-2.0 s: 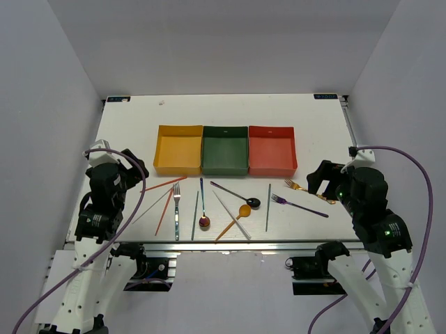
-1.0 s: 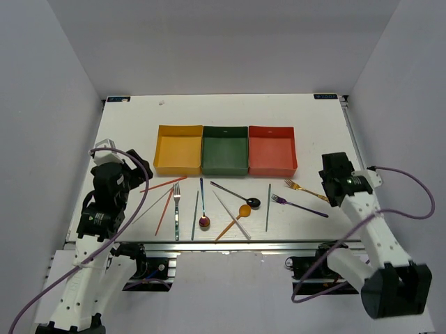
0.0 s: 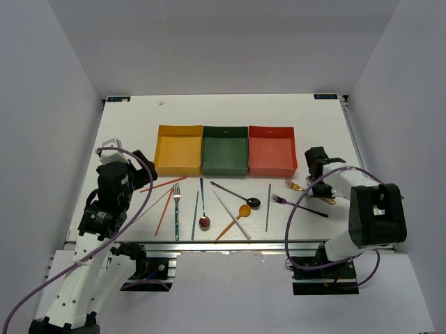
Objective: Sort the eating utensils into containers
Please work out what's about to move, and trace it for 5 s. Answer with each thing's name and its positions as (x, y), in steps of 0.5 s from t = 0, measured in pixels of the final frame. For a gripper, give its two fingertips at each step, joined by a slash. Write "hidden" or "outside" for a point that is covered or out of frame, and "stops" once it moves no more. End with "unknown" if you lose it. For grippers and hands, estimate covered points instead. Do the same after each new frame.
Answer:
gold fork: (310, 191) (310, 190) (310, 182) (302, 159) (278, 139) (268, 151) stops
purple fork: (300, 206) (300, 206) (300, 206) (300, 206) (300, 206) (300, 206) (300, 206) (300, 206) (300, 206) (299, 209) (287, 172)
robot's right gripper: (309, 191)/(309, 196) (308, 191)/(308, 191) (310, 184)/(310, 184) (292, 128)/(292, 128) (273, 138)/(273, 138) (268, 133)/(281, 149) (297, 172)/(307, 193) (300, 198)/(304, 217) (293, 200)/(296, 215) (294, 210)/(294, 211) (293, 190)/(293, 190)

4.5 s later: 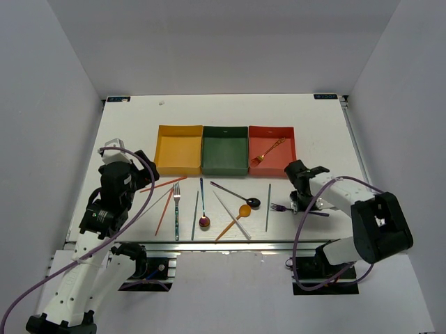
purple fork: (300, 211) (288, 173) (276, 136) (273, 156) stops
silver fork with teal handle: (177, 212) (177, 212) (177, 212) (177, 212) (177, 212) (177, 212) (177, 212) (177, 212) (178, 211) (180, 210) (204, 180)
robot's left gripper: (130, 172)/(153, 164) (130, 172)/(153, 164) (130, 174)/(153, 165) (129, 174)/(153, 165) (140, 178)/(162, 169) (167, 201)/(188, 193) (170, 215)/(185, 209) (172, 218)/(182, 215) (179, 216)/(181, 216) (180, 216)/(182, 215) (197, 180)/(199, 180)
robot's right gripper: (294, 209)/(294, 211) (295, 195)/(295, 195) (272, 138)/(272, 138) (271, 141)/(279, 152) (263, 127)/(280, 139) (263, 156)/(283, 160) (264, 159)/(283, 160) (263, 164)/(282, 164) (263, 165)/(282, 165) (265, 162)/(284, 164) (272, 158)/(292, 160)

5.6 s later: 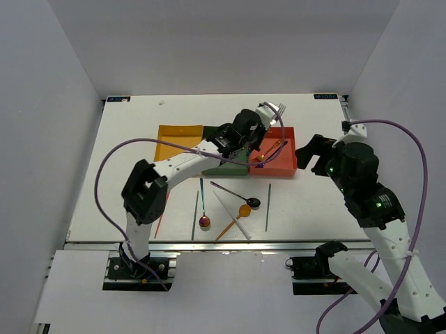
silver fork with teal handle: (267, 129) (274, 141) (275, 155) (275, 155) (275, 155) (275, 155) hidden (275, 155) stops
green chopstick: (268, 207) (268, 207) (268, 207) (268, 207) (268, 207) (271, 211) (258, 186) (225, 141) (229, 148) hidden (232, 152)
robot's left gripper: (261, 135)/(262, 136) (268, 143)/(273, 148) (246, 117)/(268, 125) (129, 160)/(154, 151) (127, 177)/(152, 169) stops
robot's right gripper: (297, 151)/(321, 154) (303, 156)/(328, 160) (292, 158)/(316, 161) (270, 187)/(287, 189) (265, 191)/(275, 192) (272, 198)/(272, 198) (266, 184)/(266, 184) (218, 124)/(218, 124) (220, 134)/(229, 128) (226, 160)/(236, 155) (229, 205)/(237, 201)

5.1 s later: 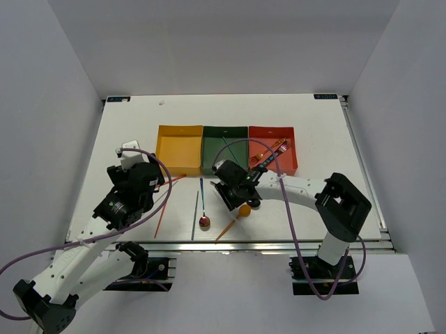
white chopstick: (231, 214) (232, 214) (227, 182) (223, 156) stops
orange chopstick: (162, 214) (162, 214) (162, 214) (162, 214) (162, 214) (162, 214) (162, 214) (163, 214) (170, 212) (181, 210) (182, 212)
robot's left gripper: (126, 176)/(151, 168) (126, 176)/(152, 168) (126, 176)/(152, 168) (126, 176)/(152, 168) (130, 176)/(155, 169) (153, 189)/(176, 184) (153, 208)/(173, 201) (160, 205)/(174, 200) (173, 201)/(179, 198) (179, 198)/(182, 197) (181, 197)/(182, 197)
robot's right gripper: (228, 207)/(235, 202) (228, 212)/(231, 209) (226, 204)/(226, 204) (224, 140)/(224, 140) (220, 145)/(233, 135) (232, 154)/(247, 145) (239, 180)/(252, 171) (238, 178)/(251, 169) (240, 177)/(253, 169) (241, 178)/(254, 170) (243, 176)/(257, 168)

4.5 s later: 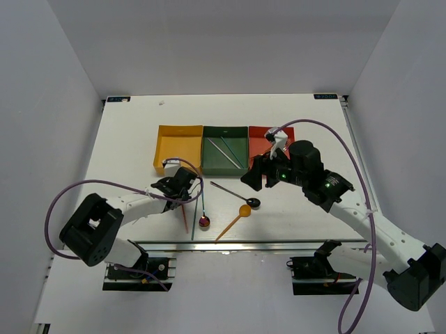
orange chopstick: (183, 209) (182, 213) (192, 199) (220, 160) (230, 153) stops
robot's left gripper: (179, 197)/(181, 197) (181, 199)/(182, 199) (183, 187)/(184, 187) (219, 137)/(219, 137) (217, 137)/(223, 133) (207, 133)/(224, 120) (115, 165)/(139, 151) (107, 179)/(131, 165) (109, 179)/(133, 167) stops
robot's right gripper: (241, 178)/(254, 170) (244, 176)/(257, 167) (245, 174)/(259, 166) (260, 163)/(280, 160) (264, 167)/(285, 164) (250, 175)/(269, 170) (200, 196)/(218, 189) (187, 211)/(197, 208) (185, 217)/(194, 214) (188, 220)/(197, 218) (191, 220)/(191, 220)

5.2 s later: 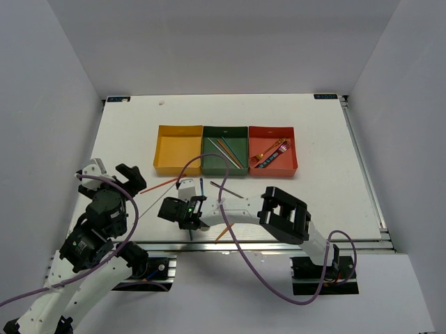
green chopstick: (187, 216) (198, 163) (218, 155) stops
white chopstick: (155, 202) (155, 202) (155, 202) (155, 202) (155, 202) (155, 202) (155, 202) (162, 206) (170, 213) (183, 213) (196, 211)
robot's left gripper: (111, 178)/(135, 166) (119, 176)/(144, 165) (142, 181)/(165, 172) (153, 185)/(177, 180) (163, 180)/(182, 181) (164, 189)/(181, 191) (167, 188)/(177, 189) (177, 192)/(181, 192) (180, 193)/(181, 193) (186, 187)/(187, 187) (211, 136)/(211, 136)
robot's right gripper: (188, 220)/(188, 220) (203, 163)/(203, 163) (223, 153)/(228, 147) (223, 151)/(237, 135) (231, 172)/(244, 156) (235, 175)/(248, 157) (238, 175)/(251, 155) (244, 175)/(257, 154) (248, 175)/(262, 154) (249, 171)/(264, 152) (255, 153)/(276, 141)

